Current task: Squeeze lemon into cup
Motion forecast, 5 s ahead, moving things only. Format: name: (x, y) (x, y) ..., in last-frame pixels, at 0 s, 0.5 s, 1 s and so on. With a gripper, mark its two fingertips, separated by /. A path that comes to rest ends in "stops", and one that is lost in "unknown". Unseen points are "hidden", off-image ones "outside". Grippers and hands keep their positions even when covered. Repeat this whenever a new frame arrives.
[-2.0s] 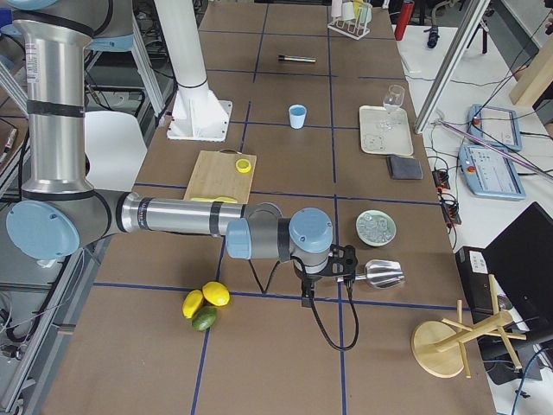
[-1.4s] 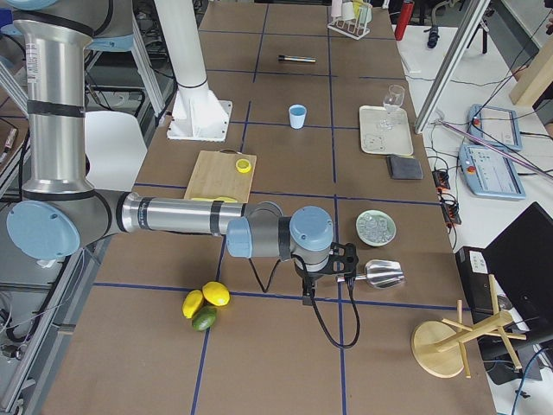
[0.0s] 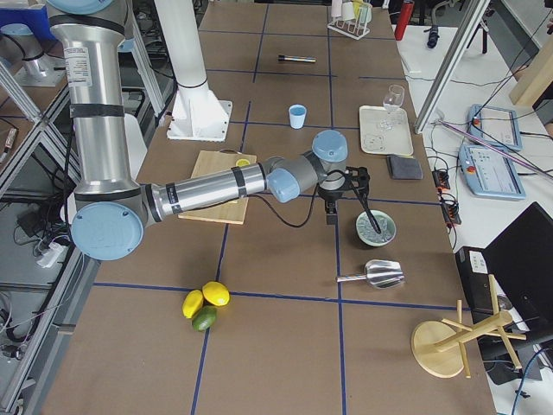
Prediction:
robot's right gripper: (330, 197)/(331, 222) (307, 174)/(306, 197) (289, 158)/(286, 179) (278, 153)/(276, 173) (265, 148)/(262, 166) (257, 144)/(255, 161) (255, 143)/(253, 159) (254, 149)/(251, 166) (250, 153)/(247, 170) stops

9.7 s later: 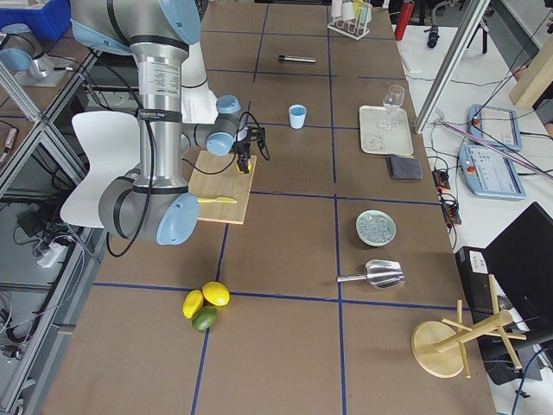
lemon slice: (245, 166) (245, 166) (245, 165) (245, 164) (245, 160) (246, 152) (246, 144) (262, 120) (278, 101) (292, 94) (295, 96)
robot's right gripper: (248, 159)/(247, 173) (246, 159)/(245, 172) (246, 159)/(245, 172) (246, 160)/(245, 170) (247, 160)/(246, 168) (247, 157)/(246, 165) (247, 144)/(246, 151) (262, 117)/(261, 124) (280, 99)/(279, 106) (293, 93)/(292, 100) (297, 95)/(296, 101)

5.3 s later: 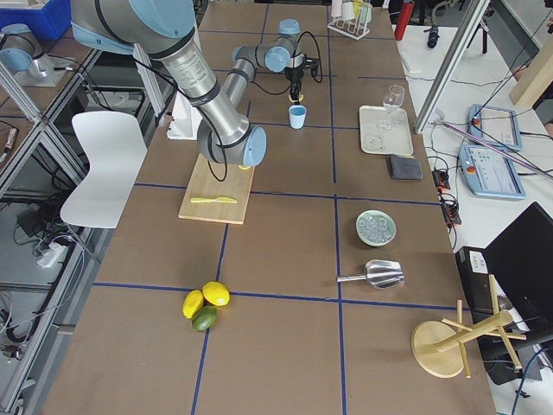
robot's left gripper: outside outside outside outside outside outside/(317, 2) (318, 3)/(316, 12) (308, 26)/(305, 33) (302, 42)/(299, 49) (301, 48)/(298, 56) (301, 49)/(299, 57)
robot's right gripper: (298, 99)/(297, 105) (299, 103)/(298, 109) (300, 103)/(298, 110) (301, 97)/(298, 110) (306, 96)/(304, 108) (317, 104)/(317, 118) (327, 121)/(330, 139) (334, 144)/(340, 165) (332, 164)/(339, 187) stops

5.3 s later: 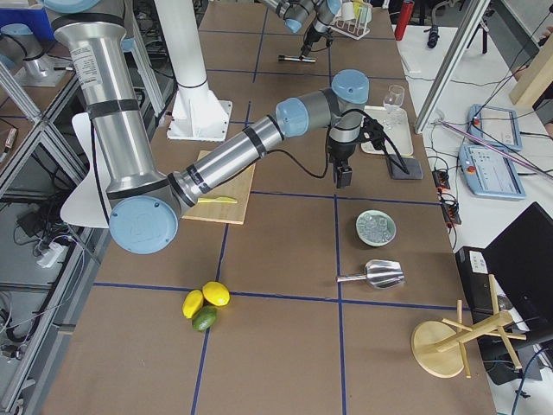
metal muddler with black tip: (297, 59) (297, 59) (297, 59) (297, 59) (298, 59) (298, 58) (308, 52) (321, 45) (333, 38) (325, 46) (318, 55)
robot's left gripper: (301, 50)/(299, 59) (301, 51)/(300, 60) (301, 52)/(300, 60) (300, 53)/(298, 62) (299, 55)/(298, 62) (298, 57)/(298, 60) (305, 52)/(305, 55) (323, 45)/(323, 48) (334, 37)/(334, 40) (324, 46)/(323, 49) (316, 50)/(314, 53)
robot's right gripper: (332, 163)/(340, 186) (332, 162)/(340, 186) (332, 163)/(339, 186) (332, 163)/(340, 186) (332, 162)/(339, 186) (332, 162)/(339, 185) (333, 161)/(340, 185) (331, 165)/(338, 189) (328, 171)/(334, 195) (326, 174)/(331, 198) (325, 176)/(330, 200)

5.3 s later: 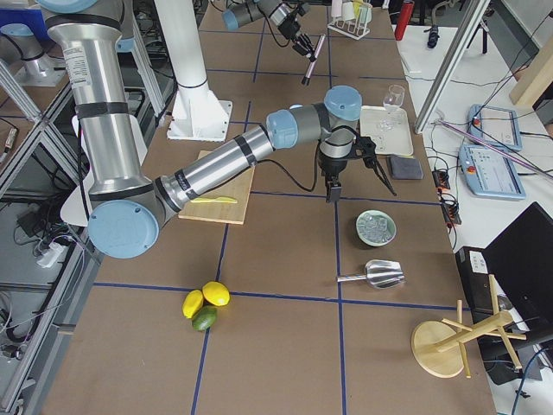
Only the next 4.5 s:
metal muddler with black tip: (314, 60) (311, 71) (308, 82) (306, 89) (304, 93) (303, 97) (303, 100) (302, 93) (308, 77) (313, 66)
robot's left gripper: (317, 59)/(315, 61) (319, 77)/(317, 80) (313, 83)/(311, 85) (309, 86)/(307, 89) (307, 90)/(305, 93) (305, 97)/(303, 100) (305, 99)/(303, 102) (306, 92)/(303, 95) (311, 75)/(308, 77) (319, 60)/(317, 63)

